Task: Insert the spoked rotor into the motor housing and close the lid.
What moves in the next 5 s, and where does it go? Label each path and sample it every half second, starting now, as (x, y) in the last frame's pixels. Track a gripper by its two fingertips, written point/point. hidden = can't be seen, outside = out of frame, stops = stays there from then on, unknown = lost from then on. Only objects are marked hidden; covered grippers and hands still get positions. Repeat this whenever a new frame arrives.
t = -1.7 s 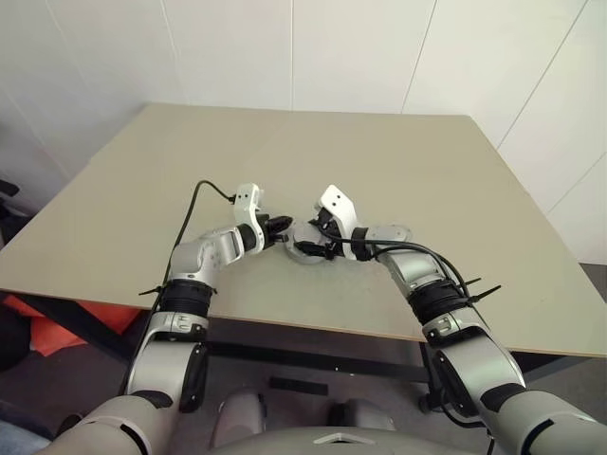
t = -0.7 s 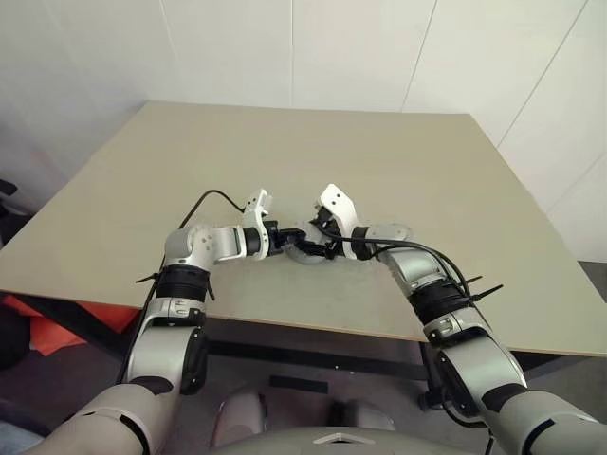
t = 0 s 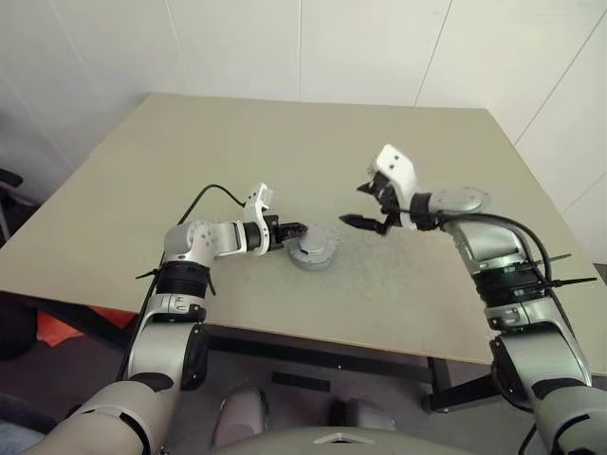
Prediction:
round gray motor housing with lid: (312, 247) (311, 247) (311, 246) (310, 245) (307, 242) (307, 236) (307, 204) (298, 178) (292, 174) stops
left gripper: (308, 228)/(300, 234) (304, 229)/(296, 235) (300, 230)/(293, 236) (295, 230)/(290, 237) (291, 229)/(286, 236) (285, 226)/(281, 233) (259, 191)/(255, 201) (257, 166)/(256, 186) (271, 162)/(271, 188) (277, 159)/(274, 184) (282, 157)/(278, 181)
right gripper: (339, 218)/(357, 189) (329, 223)/(348, 211) (320, 229)/(339, 234) (310, 232)/(329, 248) (294, 232)/(312, 249) (298, 231)/(314, 245) (300, 197)/(313, 216) (292, 170)/(305, 194) (284, 166)/(299, 191) stops

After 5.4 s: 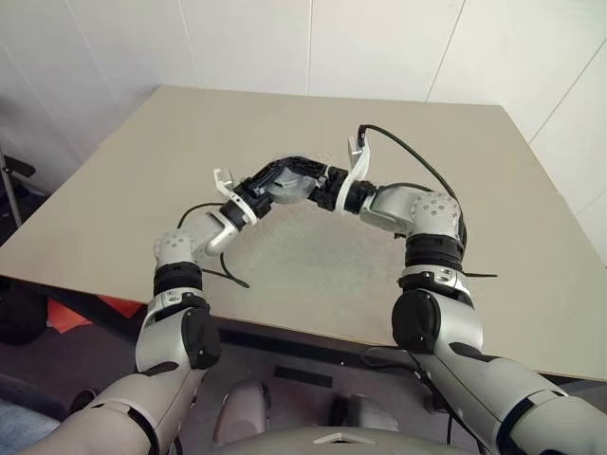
round gray motor housing with lid: (290, 179) (242, 179) (204, 207) (191, 212) (190, 212) (186, 214) stops
left gripper: (284, 160)/(280, 183) (236, 162)/(236, 185) (199, 191)/(202, 209) (146, 197)/(153, 207) (155, 191)/(170, 202) (231, 189)/(254, 206) (259, 188)/(287, 208) (258, 188)/(285, 207) (257, 185)/(285, 203) (256, 183)/(284, 201) (254, 180)/(283, 199)
right gripper: (283, 160)/(302, 193) (300, 169)/(319, 187) (298, 173)/(318, 189) (301, 175)/(321, 190) (316, 180)/(338, 191) (361, 193)/(380, 189) (373, 200)/(393, 191) (368, 200)/(389, 192) (367, 199)/(388, 192) stops

